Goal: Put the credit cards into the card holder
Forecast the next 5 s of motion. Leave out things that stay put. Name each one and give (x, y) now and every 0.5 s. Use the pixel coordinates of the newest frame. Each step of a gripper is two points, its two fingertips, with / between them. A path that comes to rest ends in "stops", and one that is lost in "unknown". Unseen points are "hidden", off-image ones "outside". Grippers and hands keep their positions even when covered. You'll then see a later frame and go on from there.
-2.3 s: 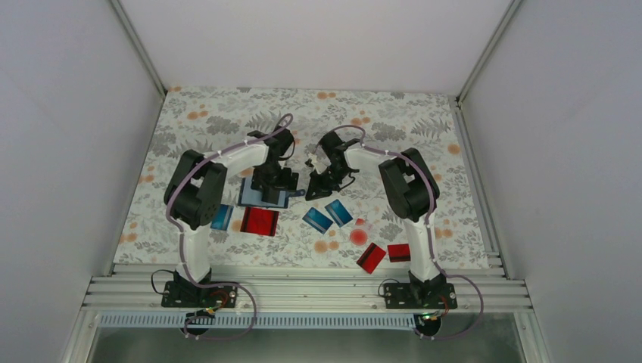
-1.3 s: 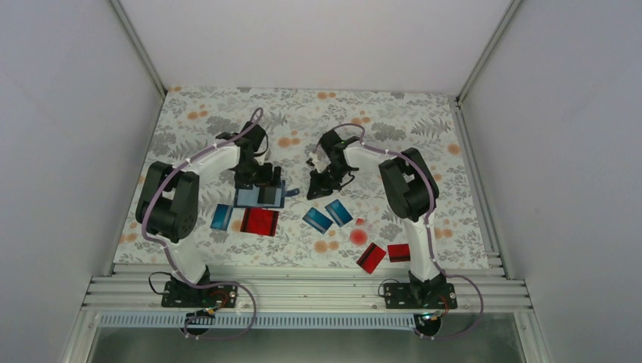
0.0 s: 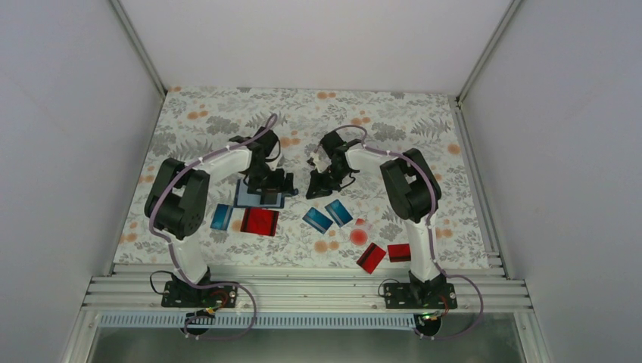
robot's left gripper: (267, 194)/(293, 193) (266, 180)/(285, 180) (265, 192)/(282, 195) (267, 195)/(283, 201) (264, 193)/(279, 199) (267, 194)/(285, 202) (264, 192)/(282, 200) (262, 195)/(280, 202) (262, 195)/(280, 201) (259, 193)/(277, 200) (255, 191)/(272, 198)
robot's right gripper: (308, 198)/(309, 198) (304, 189)/(305, 189) (297, 178)/(300, 178) (297, 178)/(301, 179) (297, 179)/(302, 180) (298, 181)/(303, 183) (299, 183)/(304, 184) (295, 190)/(303, 192) (292, 196)/(298, 197) stops

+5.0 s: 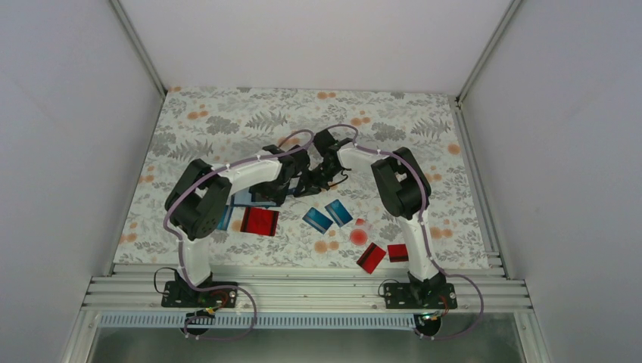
robot's left gripper: (255, 191)/(272, 197) (253, 186)/(266, 189) (233, 191)/(246, 193) (233, 179)/(247, 179) (256, 177)/(270, 178) (287, 208)/(299, 211) (329, 217)/(339, 221) (360, 239)/(366, 241) (362, 253)/(367, 254) stops
robot's right gripper: (295, 196)/(296, 196) (296, 196)/(297, 196) (296, 196)/(297, 196) (300, 194)/(301, 194) (303, 186)/(311, 187) (332, 205)/(347, 206) (356, 236)/(375, 242) (362, 261)/(380, 270) (361, 264)/(376, 274) (361, 267)/(369, 273) (365, 265)/(370, 269)

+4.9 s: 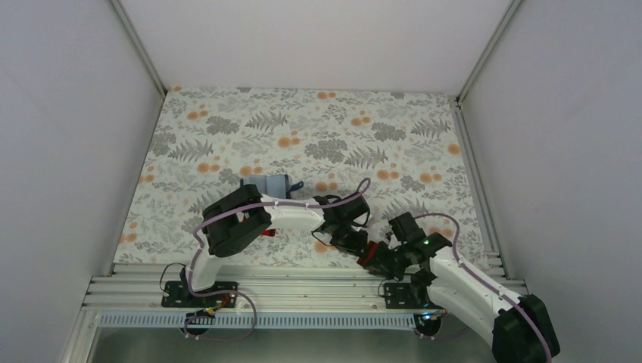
red card with black stripe: (371, 255) (368, 240) (347, 196) (319, 153) (317, 142) (316, 132) (315, 129) (313, 126) (298, 150) (282, 174) (278, 179)
robot's left gripper: (362, 257)/(367, 258) (360, 256)/(365, 258) (327, 185)/(336, 186) (303, 151)/(310, 150) (288, 127)/(294, 126) (311, 126)/(313, 127) (312, 124)/(312, 124) (311, 120)/(311, 120) (269, 147)/(280, 144) (245, 178)/(255, 175) (244, 187)/(251, 186)
robot's right gripper: (364, 266)/(370, 270) (366, 261)/(367, 261) (344, 207)/(345, 207) (312, 164)/(313, 164) (319, 152)/(319, 152) (314, 148)/(314, 148) (316, 136)/(317, 137) (318, 131)/(318, 131) (304, 146)/(305, 146) (283, 181)/(283, 181) (276, 183)/(277, 184)

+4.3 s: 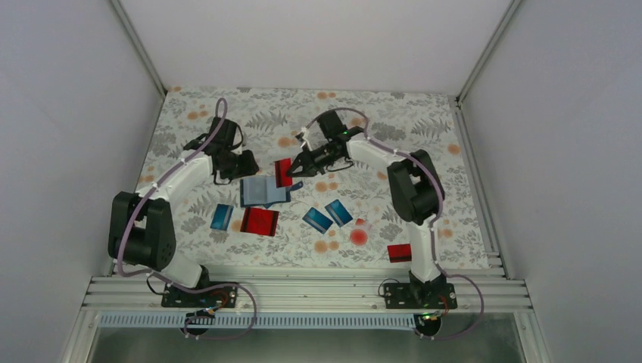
red card with black stripe: (284, 172) (279, 177) (275, 182) (271, 185) (269, 186) (267, 187) (266, 189) (263, 191) stops
robot's left gripper: (248, 171)/(258, 169) (244, 184)/(252, 183) (244, 189)/(250, 188) (242, 191)/(248, 190) (242, 191)/(248, 190) (230, 191)/(244, 189) (226, 195)/(236, 192) (229, 191)/(238, 189) (230, 191)/(239, 189) (232, 191)/(240, 188) (239, 190)/(246, 187)
robot's right gripper: (287, 175)/(287, 175) (279, 182)/(279, 182) (274, 186)/(274, 186) (273, 187)/(274, 188) (270, 188)/(271, 188) (268, 190)/(269, 191) (268, 192)/(269, 192) (264, 193)/(265, 193) (259, 192)/(260, 193) (256, 194)/(258, 195) (260, 191)/(268, 194)

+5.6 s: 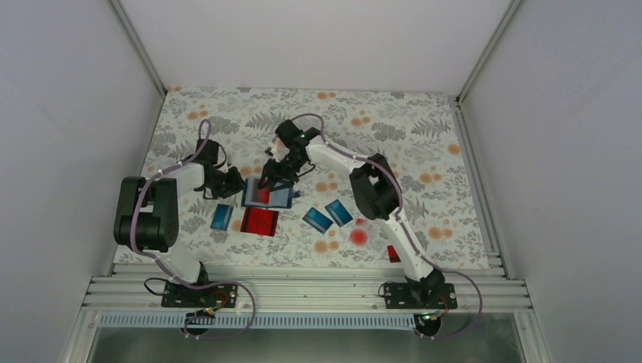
robot's left gripper: (240, 191)/(247, 187) (241, 191)/(247, 187) (241, 191)/(247, 188) (242, 191)/(248, 188) (236, 194)/(244, 190) (230, 187)/(245, 182) (264, 189)/(279, 188) (276, 192)/(290, 193) (276, 193)/(290, 193) (286, 203)/(299, 204) (294, 210)/(306, 211)
robot's right gripper: (259, 188)/(270, 190) (258, 189)/(267, 190) (263, 193)/(271, 194) (257, 189)/(264, 190) (261, 187)/(269, 188) (308, 171)/(325, 174) (381, 202)/(401, 214) (410, 225)/(421, 240) (397, 227)/(405, 241) (365, 228)/(375, 242) (369, 212)/(382, 221)

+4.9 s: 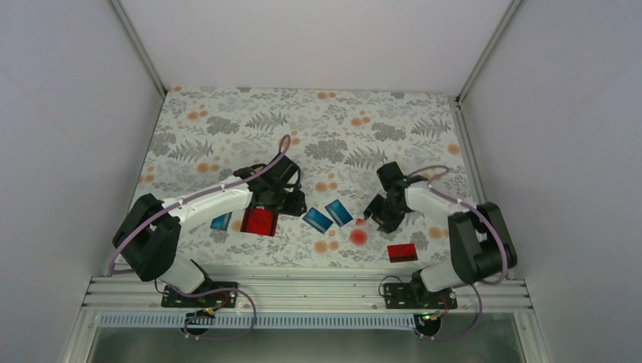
white card with red circle: (359, 233) (359, 234) (352, 248) (358, 259) (366, 261) (368, 262) (370, 264) (369, 263) (368, 262) (368, 253) (367, 243)
robot's left gripper: (293, 209)/(306, 210) (292, 207)/(304, 208) (288, 224)/(300, 226) (295, 227)/(307, 228) (310, 223)/(322, 225) (338, 231)/(349, 233) (356, 239)/(366, 242) (356, 248)/(365, 251) (359, 252)/(367, 256) (359, 252)/(368, 255) (355, 236)/(364, 238)
robot's right gripper: (366, 218)/(378, 228) (363, 215)/(377, 221) (350, 233)/(362, 238) (339, 245)/(351, 250) (346, 247)/(362, 253) (362, 260)/(382, 267) (364, 264)/(385, 276) (364, 261)/(380, 275) (367, 260)/(379, 270) (375, 264)/(378, 267) (367, 247)/(368, 247)

